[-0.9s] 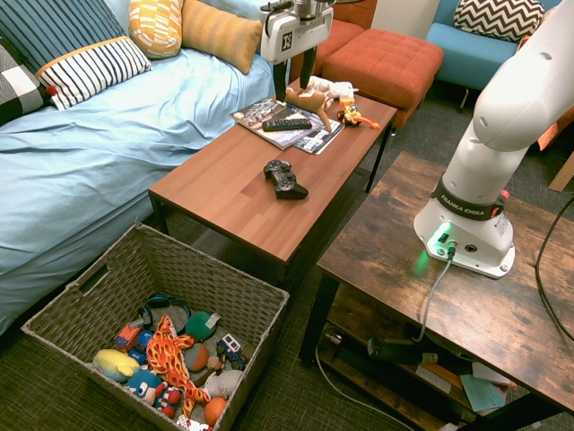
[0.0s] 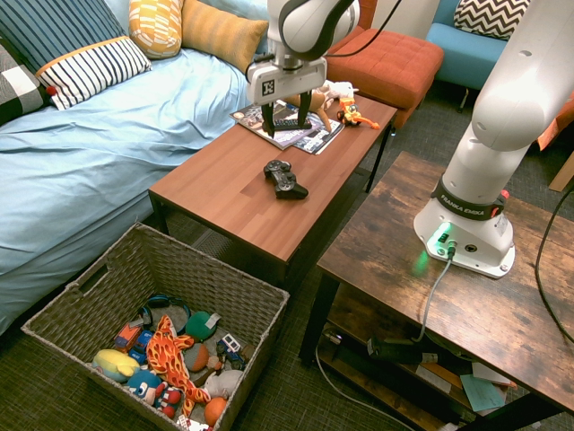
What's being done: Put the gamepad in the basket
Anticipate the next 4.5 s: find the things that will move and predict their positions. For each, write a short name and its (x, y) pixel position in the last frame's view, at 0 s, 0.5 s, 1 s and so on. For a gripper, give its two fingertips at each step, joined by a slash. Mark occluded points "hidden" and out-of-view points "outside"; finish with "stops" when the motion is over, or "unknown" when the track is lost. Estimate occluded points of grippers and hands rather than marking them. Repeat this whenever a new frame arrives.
black gamepad: (284, 181) (284, 181) (284, 181) (284, 181) (283, 181) (249, 192) (204, 208) (187, 269) (189, 296) (187, 298)
robot gripper: (271, 137)/(300, 127) (274, 169)/(302, 160) (271, 183)/(301, 174) (269, 186)/(296, 178) (270, 187)/(292, 179) (236, 200)/(255, 189) (189, 217)/(207, 202) (167, 278)/(186, 261) (172, 304)/(189, 286) (167, 304)/(189, 284)

